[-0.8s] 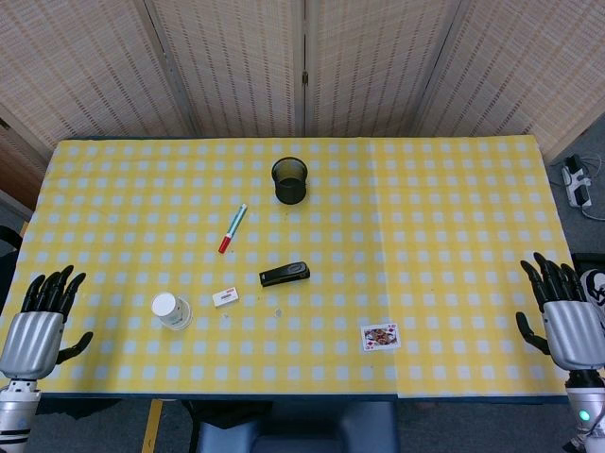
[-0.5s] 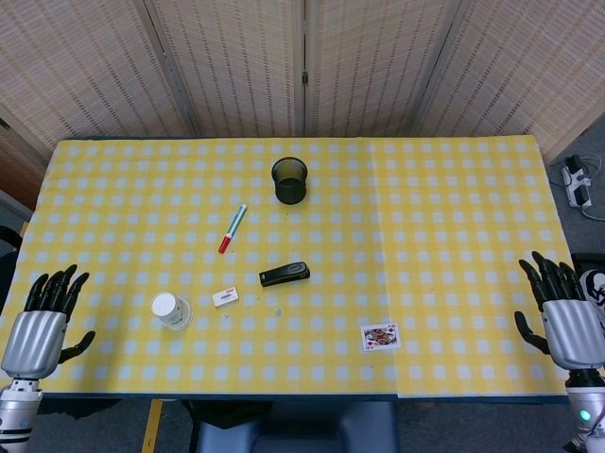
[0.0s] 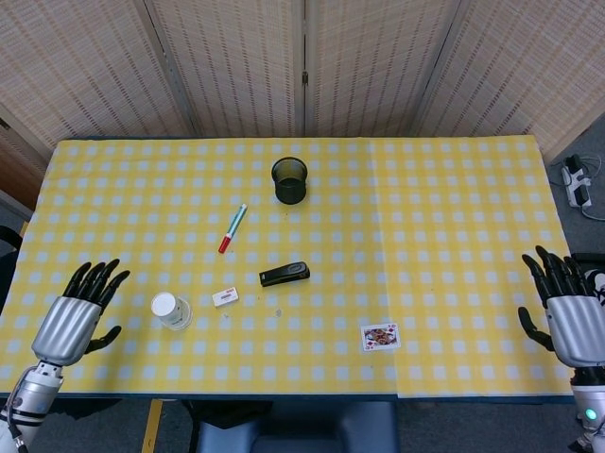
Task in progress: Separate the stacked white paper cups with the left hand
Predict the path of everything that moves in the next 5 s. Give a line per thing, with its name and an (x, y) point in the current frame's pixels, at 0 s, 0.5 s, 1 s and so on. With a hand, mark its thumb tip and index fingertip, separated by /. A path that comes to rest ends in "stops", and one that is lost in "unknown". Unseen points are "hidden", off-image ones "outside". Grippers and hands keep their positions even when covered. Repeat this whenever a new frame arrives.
white paper cup: (171, 310) (171, 310) (171, 310) (171, 310) (171, 310) (171, 310) (173, 310) (166, 301) (147, 293) (136, 300) (141, 308)
left robot hand: (119, 328)/(128, 273) (142, 329)/(162, 279) (155, 323)/(177, 282) (157, 321)/(177, 286) (157, 319)/(175, 288) (158, 318)/(174, 290) (159, 317)/(174, 291) (151, 312)/(166, 283) (133, 306)/(144, 276) (123, 312)/(133, 283) (129, 319)/(139, 290)

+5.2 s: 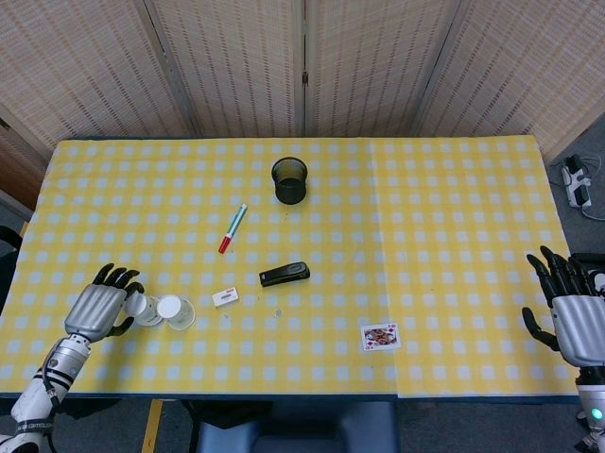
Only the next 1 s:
left robot hand: (132, 319)/(143, 291) (133, 320)/(144, 293) (125, 310)/(133, 261)

